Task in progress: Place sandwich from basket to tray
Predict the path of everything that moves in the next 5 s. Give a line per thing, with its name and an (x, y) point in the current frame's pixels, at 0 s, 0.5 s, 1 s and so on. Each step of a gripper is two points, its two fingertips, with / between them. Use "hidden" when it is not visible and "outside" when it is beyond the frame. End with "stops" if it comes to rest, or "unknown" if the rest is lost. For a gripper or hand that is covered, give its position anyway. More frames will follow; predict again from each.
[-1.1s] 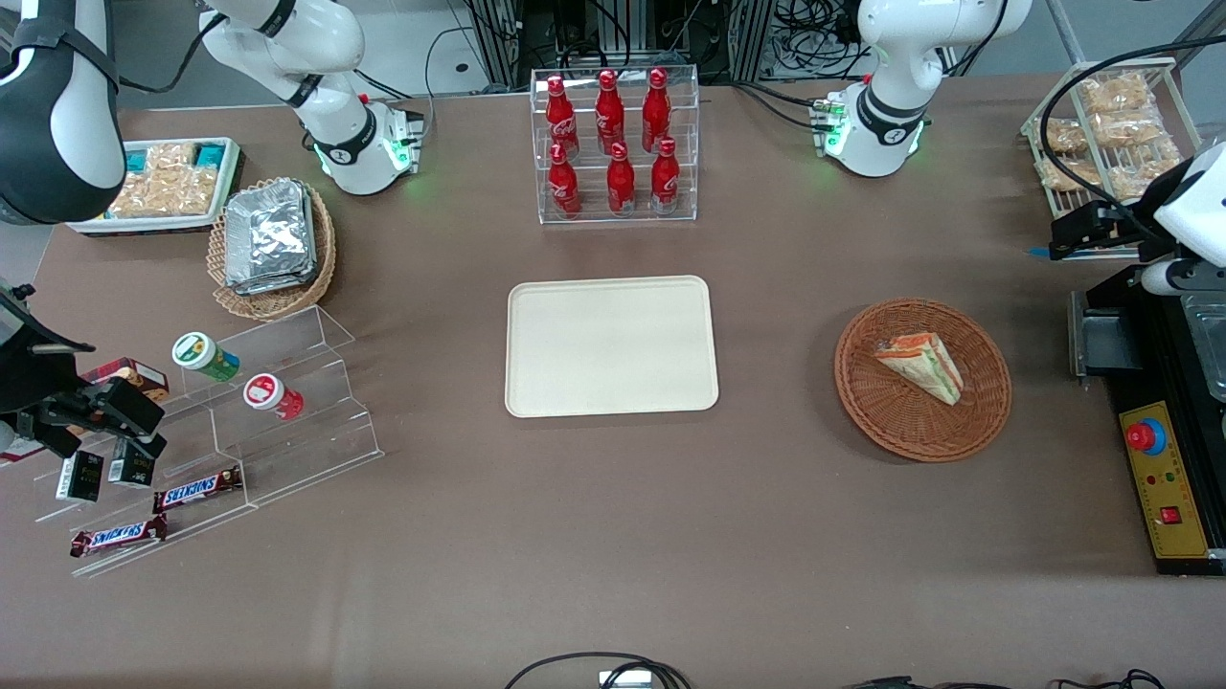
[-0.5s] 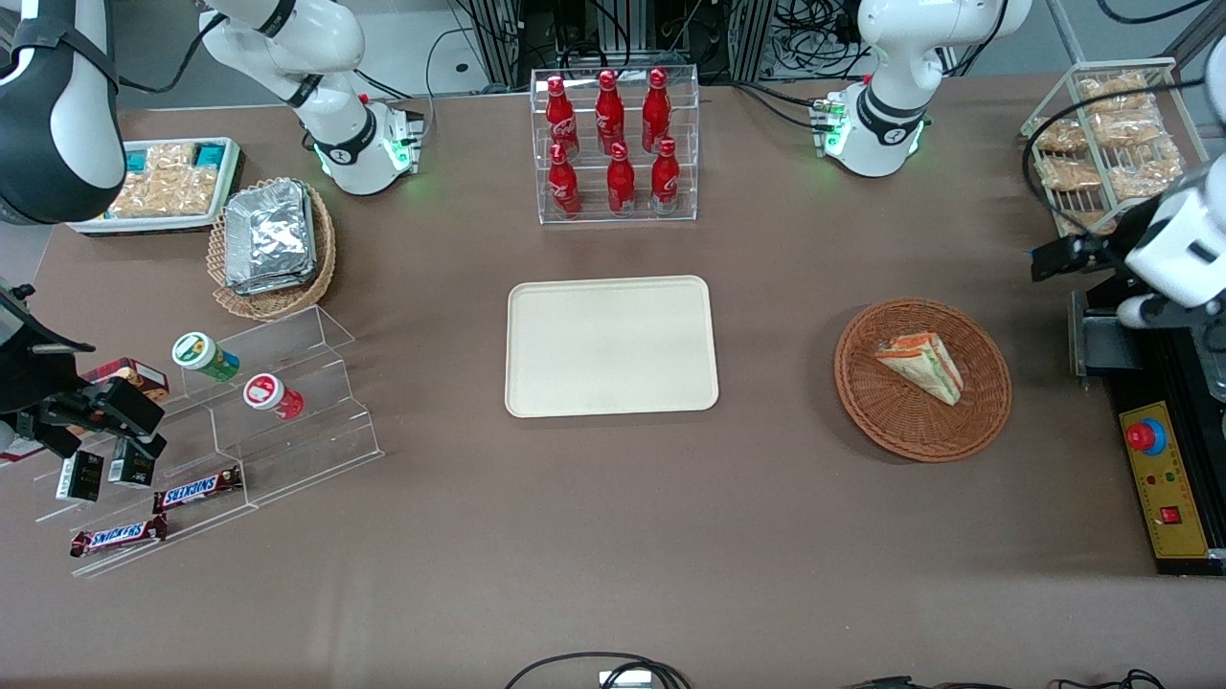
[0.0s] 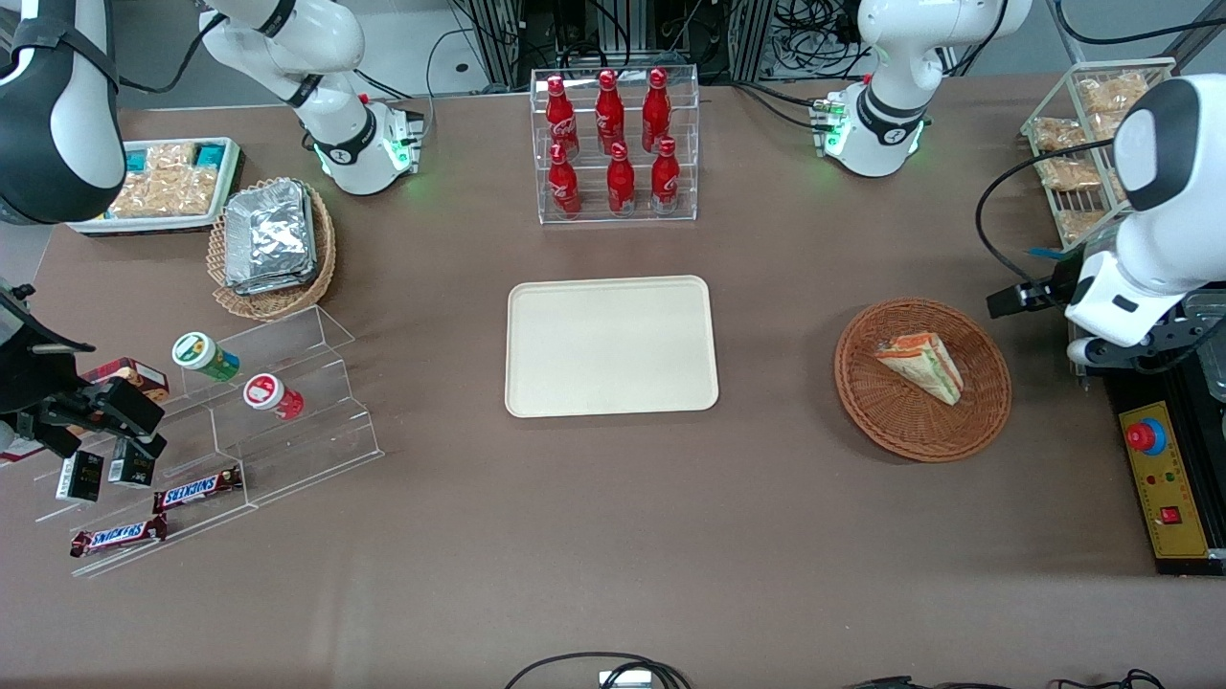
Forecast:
wrapped triangular sandwich: (923, 366) (923, 366) (923, 366) (923, 366) (923, 366) (923, 366) (922, 367) (916, 371) (880, 371) (783, 359) (705, 337)
gripper: (995, 311)/(1060, 296) (961, 337)/(1012, 311) (948, 348)/(990, 317) (920, 365)/(954, 329) (898, 369)/(931, 334) (901, 372)/(932, 337) (907, 364)/(920, 351) (926, 361)/(933, 354) (861, 357)/(870, 351) (764, 329)/(775, 326) (692, 309)/(702, 308)

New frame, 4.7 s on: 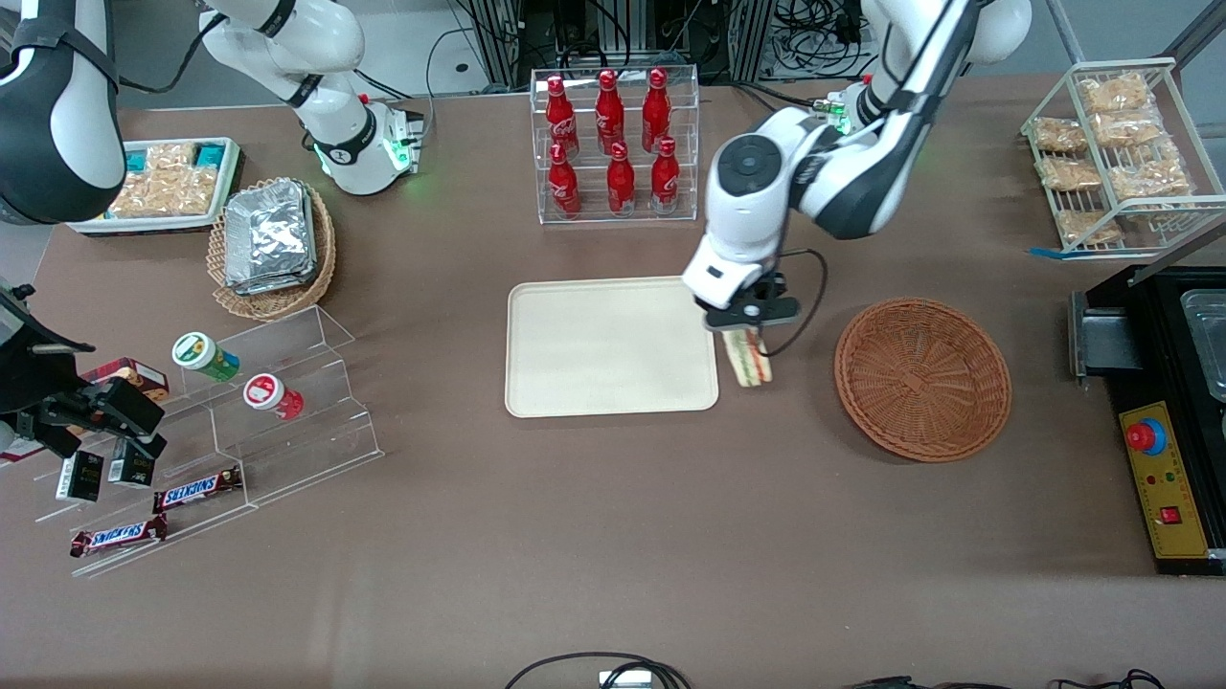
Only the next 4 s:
wrapped triangular sandwich: (745, 348) (684, 331) (665, 325) stops
gripper: (732, 318)/(743, 317) (675, 303)/(685, 303) (659, 302)/(668, 302) (645, 304)/(670, 305) (649, 325)/(700, 319) (700, 356)/(754, 338) (788, 385)/(841, 355) (918, 353)/(978, 324) (1008, 313)/(1078, 296)

